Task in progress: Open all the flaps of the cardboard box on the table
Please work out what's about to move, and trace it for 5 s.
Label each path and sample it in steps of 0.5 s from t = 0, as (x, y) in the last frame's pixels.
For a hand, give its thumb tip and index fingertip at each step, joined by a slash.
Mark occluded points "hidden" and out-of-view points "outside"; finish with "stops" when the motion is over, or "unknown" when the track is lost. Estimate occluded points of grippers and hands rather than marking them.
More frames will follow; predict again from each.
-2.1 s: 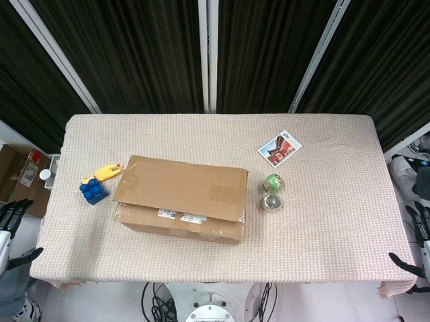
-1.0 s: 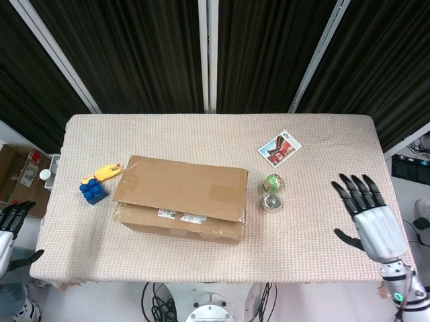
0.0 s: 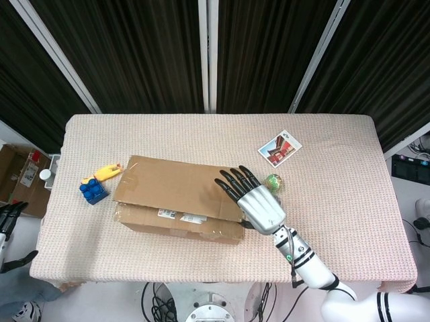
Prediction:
brown cardboard box: (183, 199) (183, 196) (182, 191) (183, 189) (183, 198) (183, 198) (183, 198) (183, 198) (183, 198) (182, 199) (181, 202)
left hand: (38, 252)/(28, 203) (35, 253)/(25, 204) (34, 252)/(24, 204) (33, 249)/(22, 201) (54, 234)/(48, 185) (110, 209)/(111, 166) (176, 194)/(176, 170) (186, 188)/(188, 170) (186, 187)/(189, 169) (175, 192)/(179, 157) (156, 214)/(159, 182)
right hand: (239, 223)/(215, 180) (232, 197)/(210, 159) (230, 153)/(214, 119) (242, 134)/(234, 98) (294, 139)/(298, 100) (355, 159)/(371, 117) outside outside outside (426, 209)/(429, 168) (415, 208)/(429, 164)

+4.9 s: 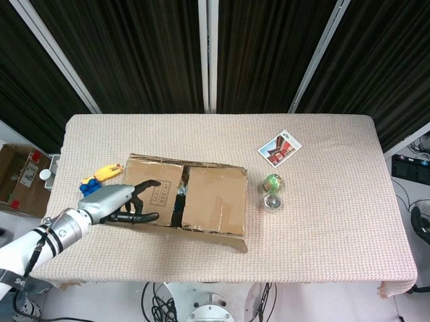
brown cardboard box: (181, 201) (181, 206) (181, 206) (181, 206) (181, 206) (181, 206) (180, 205) (177, 204) (175, 202) (167, 199) (167, 203)
left hand: (159, 215)/(161, 184) (147, 209)/(153, 174) (169, 225)/(179, 185) (193, 234)/(207, 195) (195, 232)/(207, 194) (184, 226)/(193, 189) (174, 221)/(186, 186) (158, 210)/(169, 171) (138, 200)/(143, 158) (113, 192)/(114, 152) (79, 178)/(73, 138)
right hand: (415, 207)/(429, 164) (412, 209)/(429, 164) (411, 209)/(429, 164) (416, 210)/(429, 166) (418, 210)/(429, 166) (415, 210)/(429, 165) (415, 208)/(429, 164) (410, 206)/(429, 163) (400, 206)/(429, 163) (394, 206)/(424, 168) (373, 209)/(394, 168)

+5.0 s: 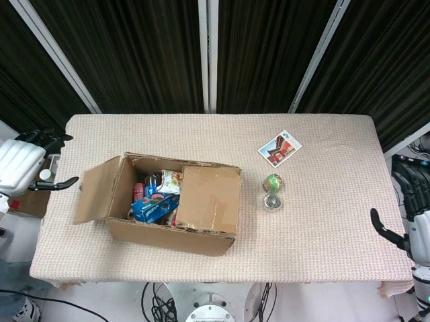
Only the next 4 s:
brown cardboard box: (167, 203) (169, 203) (169, 203) (169, 203) (169, 203) (171, 203) (176, 204) (182, 204) (183, 205)
left hand: (79, 178)/(73, 138) (56, 205)/(40, 158) (35, 232)/(15, 185) (32, 240)/(12, 193) (34, 241)/(16, 195) (40, 240)/(23, 195) (50, 240)/(36, 193) (58, 238)/(46, 192) (59, 239)/(44, 192)
right hand: (373, 209)/(394, 168) (281, 202)/(263, 170) (191, 203)/(163, 181) (169, 211)/(153, 199) (180, 207)/(165, 197) (194, 192)/(180, 183) (233, 185)/(226, 171) (304, 190)/(281, 164) (395, 220)/(392, 184)

